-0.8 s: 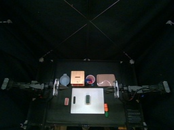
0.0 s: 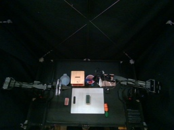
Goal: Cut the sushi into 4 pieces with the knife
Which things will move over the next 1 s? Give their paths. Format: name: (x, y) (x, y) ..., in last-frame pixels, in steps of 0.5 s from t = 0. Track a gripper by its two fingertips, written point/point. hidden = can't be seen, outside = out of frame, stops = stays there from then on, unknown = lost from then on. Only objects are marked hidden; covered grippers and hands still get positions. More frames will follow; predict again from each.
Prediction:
robot's right gripper: (93, 79)/(93, 79) (88, 82)/(89, 76) (88, 83)/(90, 78)

